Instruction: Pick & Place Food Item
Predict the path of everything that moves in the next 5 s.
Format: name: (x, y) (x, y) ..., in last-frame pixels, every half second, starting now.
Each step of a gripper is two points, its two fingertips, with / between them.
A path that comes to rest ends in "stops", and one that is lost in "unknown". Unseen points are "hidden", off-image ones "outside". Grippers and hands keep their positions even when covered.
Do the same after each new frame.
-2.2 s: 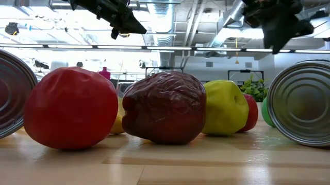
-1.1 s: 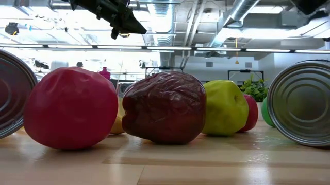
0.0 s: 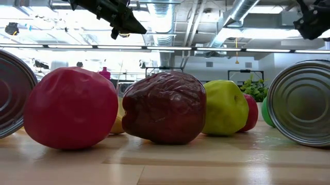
green water bottle: (299, 112) (299, 112) (299, 112) (299, 112) (299, 112) (299, 112) (298, 111) (294, 108) (282, 95) (259, 71) (235, 46)
robot's right gripper: outside outside outside outside outside outside outside outside outside outside (281, 53)/(283, 54)

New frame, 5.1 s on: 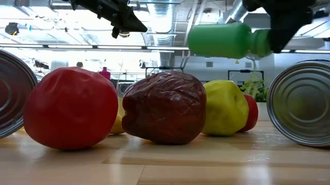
green water bottle: (230, 41) (208, 30) (204, 36) (205, 39) (205, 41) (206, 44) (205, 44) (205, 44) (204, 43) (195, 40) (174, 22)
robot's left gripper: (147, 31)/(147, 31) (147, 31)/(147, 31) (147, 31)/(147, 31) (147, 31)/(147, 31) (147, 31)/(147, 31) (148, 29)/(148, 29) (150, 20)/(152, 19) (154, 7)/(155, 9) (153, 0)/(157, 4) outside/(155, 13) (161, 9)/(158, 25)
robot's right gripper: (274, 51)/(275, 52) (248, 40)/(248, 42) (240, 46)/(241, 47) (239, 48)/(240, 48) (239, 49)/(240, 50) (239, 50)/(240, 51) (240, 49)/(241, 51) (240, 49)/(241, 50) (242, 48)/(243, 49) (225, 37)/(227, 40) (193, 1)/(196, 5)

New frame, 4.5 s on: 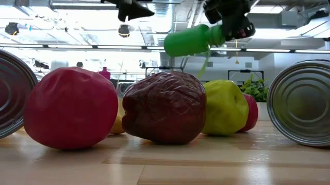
green water bottle: (195, 40) (174, 22) (164, 34) (156, 43) (153, 40) (153, 41) (154, 41) (154, 41) (152, 42) (151, 44) (150, 49)
robot's left gripper: outside/(155, 13) (161, 9)/(158, 25) (170, 11)/(166, 32) (171, 14)/(166, 34) (169, 18)/(165, 34) (167, 23)/(165, 32) (167, 24)/(165, 32) (167, 24)/(165, 32) (164, 25)/(165, 33) (162, 25)/(166, 29) (159, 31)/(166, 30)
robot's right gripper: (225, 37)/(227, 40) (193, 1)/(196, 5) (187, 8)/(190, 12) (168, 13)/(171, 17) (164, 11)/(166, 14) (163, 12)/(166, 15) (162, 7)/(166, 15) outside/(171, 10) outside outside outside

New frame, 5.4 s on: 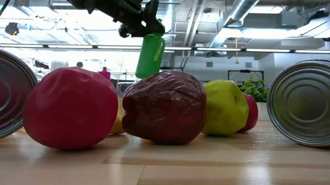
green water bottle: (151, 52) (145, 45) (134, 36) (121, 51) (109, 67) (107, 83) (110, 91) (113, 93) stops
robot's left gripper: (156, 36)/(164, 32) (147, 30)/(155, 24) (135, 23)/(142, 17) (116, 30)/(125, 26) (111, 51)/(121, 50) (101, 67)/(112, 64) (109, 71)/(120, 70) (113, 73)/(123, 71) (113, 73)/(125, 71) (111, 59)/(127, 57) (115, 26)/(124, 16)
robot's right gripper: outside (211, 7)/(215, 13) (204, 18)/(209, 23) (205, 17)/(210, 21) (209, 22)/(214, 25) (208, 21)/(214, 24) (205, 12)/(211, 16) stops

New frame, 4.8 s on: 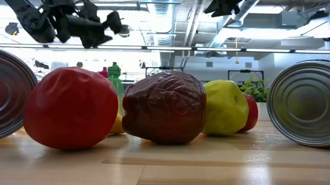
robot's left gripper: (113, 37)/(126, 30) (121, 9)/outside outside outside outside (136, 8)/outside (136, 8)/outside (136, 9)/outside (136, 13)/(136, 4) (133, 26)/(134, 17) (133, 26)/(134, 17)
robot's right gripper: (205, 13)/(211, 16) (205, 13)/(211, 16) (205, 13)/(211, 16) (205, 13)/(211, 16) (198, 2)/(202, 10) outside outside outside outside/(189, 9) (210, 23)/(216, 42) (228, 15)/(242, 35)

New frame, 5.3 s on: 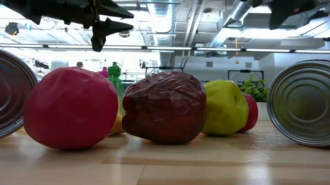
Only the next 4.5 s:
silver tin can: (311, 103) (311, 103) (311, 103) (311, 103) (309, 95) (306, 87) (304, 78) (278, 32) (220, 10) (188, 7)
robot's left gripper: (133, 26)/(134, 17) (133, 28)/(133, 19) (130, 38)/(131, 30) (129, 39)/(130, 31) (130, 39)/(130, 31) (129, 39)/(130, 31) (130, 39)/(130, 31) (130, 38)/(131, 30) (130, 38)/(131, 30) (135, 14)/(135, 3)
robot's right gripper: (254, 8)/(271, 29) (286, 18)/(308, 39) (311, 50)/outside (308, 120)/outside (303, 122)/(326, 125) (308, 123)/(321, 125) (301, 94)/(311, 98) (276, 49)/(282, 51) (202, 17)/(207, 19) (183, 20)/(186, 17)

